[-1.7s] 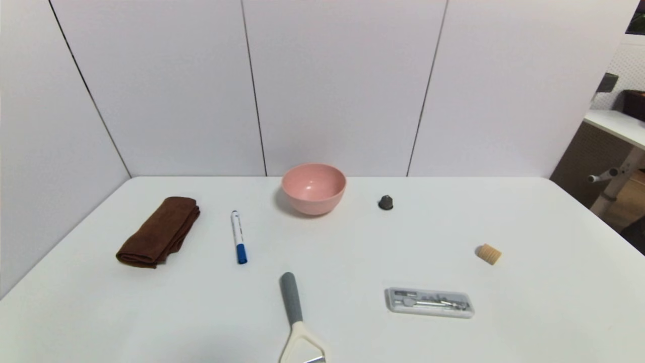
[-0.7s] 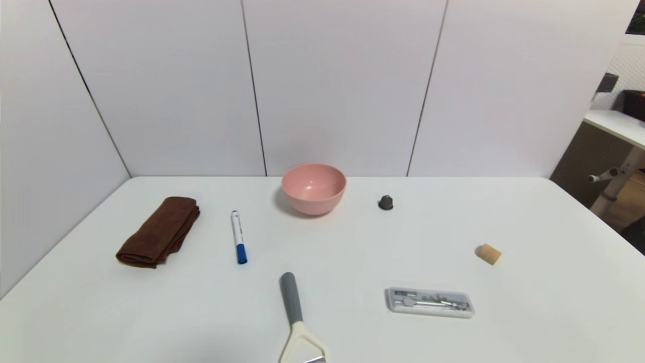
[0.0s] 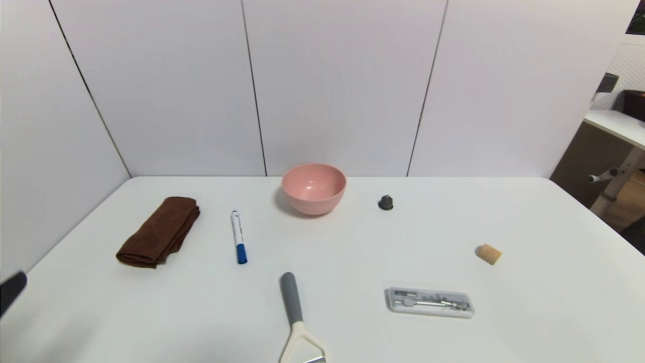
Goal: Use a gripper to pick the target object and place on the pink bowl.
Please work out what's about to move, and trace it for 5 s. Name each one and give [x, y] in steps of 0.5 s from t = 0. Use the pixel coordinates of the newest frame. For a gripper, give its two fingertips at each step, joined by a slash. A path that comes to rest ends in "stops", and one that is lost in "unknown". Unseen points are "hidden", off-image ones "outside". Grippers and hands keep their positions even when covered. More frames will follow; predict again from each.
robot's left gripper: outside/[17, 270] outside/[73, 85] [119, 159]/[171, 161] [133, 207]/[180, 210] [143, 215]/[187, 218] [148, 220]/[190, 222] [150, 221]/[192, 222] [154, 220]/[197, 221] [156, 223]/[198, 225] [165, 225]/[189, 225] [171, 219]/[179, 220]

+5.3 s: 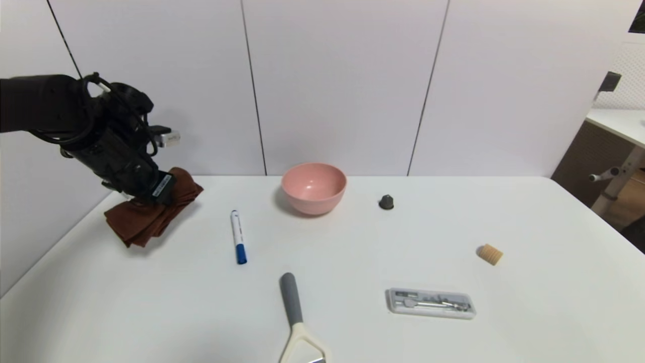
brown folded towel: [153, 208] [229, 136] [289, 132] [307, 144] [316, 156] [318, 163] [320, 169] [322, 173] stops
robot's left gripper: [164, 198]/[172, 201] [232, 127]/[240, 130] [294, 121]/[301, 125] [312, 138]/[319, 142] [318, 149]/[324, 153] [315, 151]/[332, 158] [312, 139]/[340, 151] [308, 127]/[341, 142] [253, 68]/[302, 83] [77, 79]/[150, 96] [8, 250]/[81, 268]

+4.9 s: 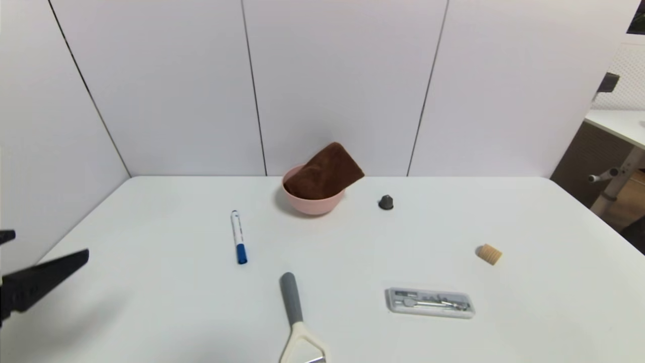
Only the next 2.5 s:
robot's left gripper: [12, 227]/[85, 245] [4, 345]/outside outside outside stops

